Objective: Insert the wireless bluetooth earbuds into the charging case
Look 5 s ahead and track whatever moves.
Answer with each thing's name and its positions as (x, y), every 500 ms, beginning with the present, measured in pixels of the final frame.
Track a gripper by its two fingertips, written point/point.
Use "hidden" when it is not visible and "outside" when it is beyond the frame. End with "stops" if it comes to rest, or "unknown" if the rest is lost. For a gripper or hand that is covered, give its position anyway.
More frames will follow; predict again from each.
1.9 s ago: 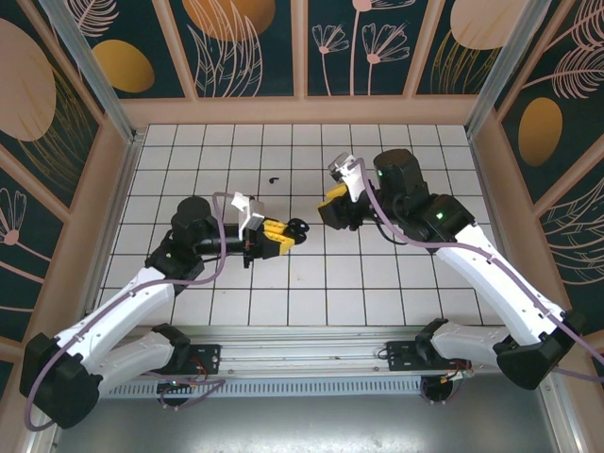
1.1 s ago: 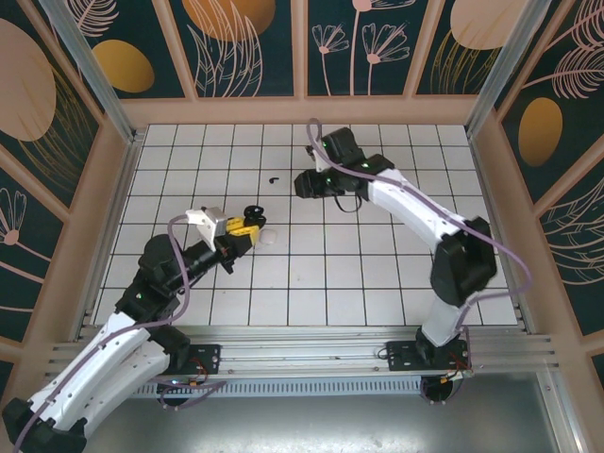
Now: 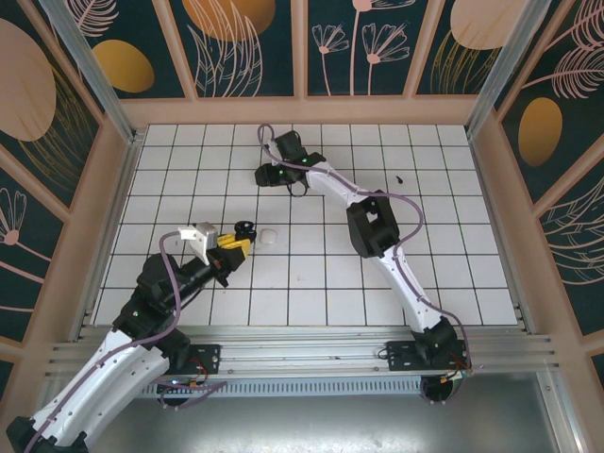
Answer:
black earbud: hidden hidden (275, 177) hidden hidden hidden hidden hidden (306, 232) stops
robot's right gripper: (258, 179)/(268, 178) (260, 186)/(268, 184) (255, 170)/(264, 168) (258, 171)/(268, 170) (265, 180)/(274, 178) (267, 182)/(276, 180) (269, 182)/(275, 181) (281, 197)/(285, 195) (303, 229)/(308, 227) (303, 228)/(316, 225) (297, 223)/(310, 222)

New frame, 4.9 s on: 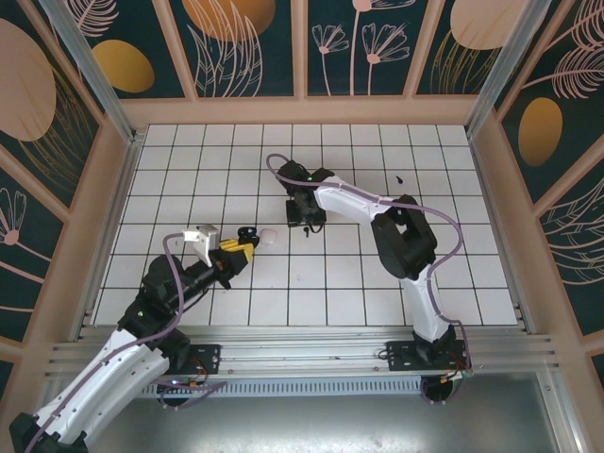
black round charging case: (248, 237) (248, 237) (247, 237) (251, 241) (264, 236) (279, 219) (278, 213) (276, 210) stops
robot's left gripper: (246, 243)/(249, 245) (244, 242)/(247, 244) (244, 242)/(247, 244) (248, 245)/(251, 247) (262, 242)/(264, 244) (277, 223)/(280, 227) (276, 216)/(278, 220) stops
robot's right gripper: (296, 222)/(310, 221) (300, 226)/(311, 225) (303, 230)/(310, 229) (305, 225)/(309, 224) (301, 185)/(306, 185) (299, 188)/(302, 187) (289, 190)/(291, 188) (275, 201)/(277, 200) (272, 207)/(274, 206) (270, 212)/(278, 205) (277, 192)/(292, 185)

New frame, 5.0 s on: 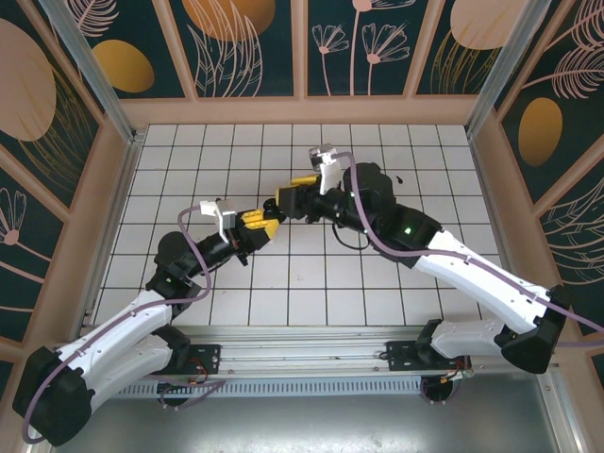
black round charging case: (274, 210) (273, 213) (274, 216) (278, 218) (279, 218) (279, 218) (270, 220) (261, 225) (263, 224) stops
black earbud: hidden (274, 216) (275, 219) (279, 220) (280, 221) (280, 221) (271, 223) (262, 227) (264, 226) stops
black earbud: (399, 179) hidden (399, 179) (399, 179) (399, 181) (389, 197) (344, 231) (327, 244) hidden hidden hidden
robot's left gripper: (273, 216)/(275, 220) (271, 217)/(273, 221) (271, 222)/(273, 225) (277, 223)/(279, 226) (277, 223)/(280, 226) (277, 223)/(280, 226) (272, 223)/(274, 226) (259, 230)/(262, 233) stops
robot's right gripper: (278, 190)/(293, 183) (342, 162)/(359, 164) (387, 168)/(400, 172) (399, 169)/(410, 173) (398, 177)/(405, 180) (394, 189)/(398, 190) (341, 225)/(342, 225) (321, 238)/(327, 235) (316, 250)/(318, 250) (319, 251)/(319, 251) (329, 246)/(329, 246)

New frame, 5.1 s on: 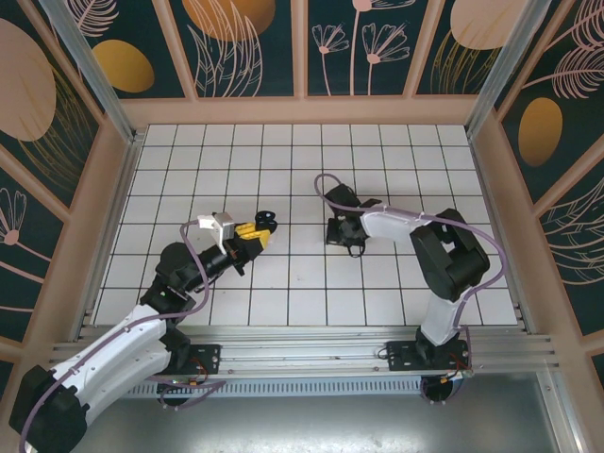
robot's left gripper: (263, 228)/(266, 231) (262, 227)/(265, 230) (271, 228)/(273, 232) (271, 232)/(274, 235) (270, 231)/(272, 234) (270, 231)/(272, 235) (266, 231)/(269, 235) (265, 232)/(267, 235) (263, 232)/(266, 236) (265, 233)/(268, 236) (289, 222)/(292, 225)
robot's right gripper: (339, 239)/(339, 239) (342, 226)/(343, 226) (328, 236)/(340, 239) (326, 239)/(336, 242) (322, 240)/(331, 242) (331, 235)/(341, 237) (326, 232)/(335, 234) (323, 234)/(331, 236) (324, 235)/(330, 236) (327, 210)/(332, 211) (334, 186)/(339, 187)

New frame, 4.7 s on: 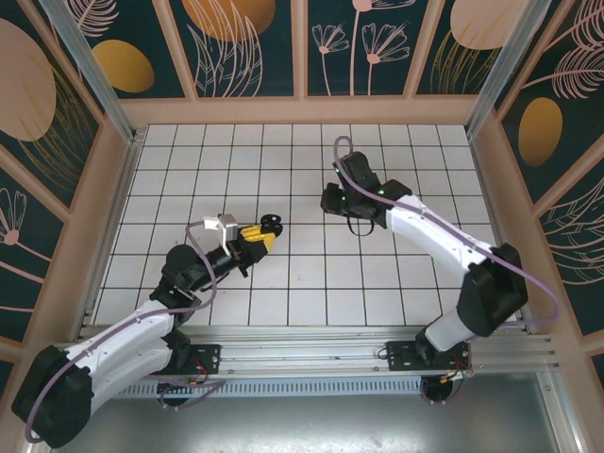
black round charging case: (271, 226) (281, 218) (292, 210) (301, 204) (300, 204) (298, 205) (297, 206) (297, 206) (296, 206) (290, 209) (288, 220)
black earbud: (272, 228) (281, 221) (291, 213) (299, 207) (298, 207) (296, 208) (295, 209) (295, 209) (294, 209) (288, 212) (286, 223)
black earbud: hidden hidden hidden hidden hidden (305, 209) hidden hidden hidden (293, 215) (295, 224)
robot's left gripper: (269, 231)/(272, 234) (296, 218)/(298, 222) (301, 211)/(304, 214) (300, 209)/(303, 212) (299, 210)/(302, 213) (297, 211)/(300, 214) (296, 211)/(299, 214) (295, 211)/(298, 214) (295, 212)/(298, 215) (292, 212)/(295, 215) (284, 224)/(287, 228)
robot's right gripper: (326, 201)/(331, 203) (336, 186)/(341, 187) (324, 187)/(328, 188) (312, 193)/(316, 194) (307, 196)/(312, 197) (310, 191)/(315, 192) (303, 194)/(308, 195) (304, 197)/(308, 198) (300, 200)/(308, 202) (300, 199)/(310, 201) (314, 185)/(329, 188)

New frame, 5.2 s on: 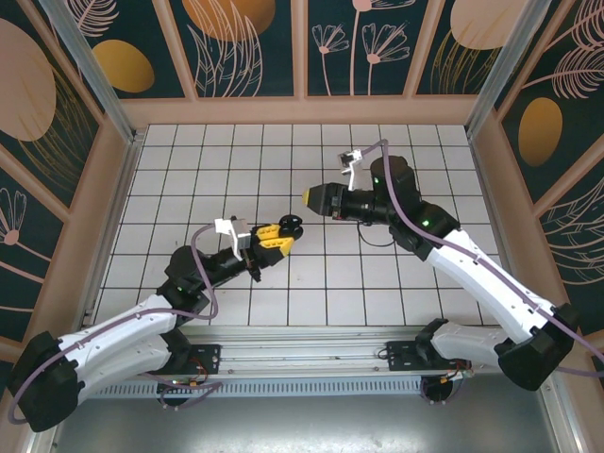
black round charging case: (291, 227) (299, 227) (300, 227) (287, 223) (277, 228) (284, 208) (284, 191) (275, 186) stops
robot's left gripper: (288, 232)/(290, 237) (298, 231)/(300, 235) (298, 227)/(300, 231) (287, 219)/(289, 222) (270, 238)/(274, 238) (282, 209)/(285, 208) (279, 188)/(282, 187) (272, 187)/(280, 185) (246, 165)/(269, 165) (163, 176)/(199, 174) (152, 216)/(187, 209)
robot's right gripper: (304, 197)/(314, 198) (295, 210)/(299, 211) (299, 214)/(303, 214) (305, 215)/(311, 215) (325, 220)/(334, 222) (341, 223)/(352, 226) (367, 212)/(380, 217) (391, 207)/(411, 215) (424, 198)/(455, 216) (426, 202)/(458, 215) (417, 201)/(450, 210)

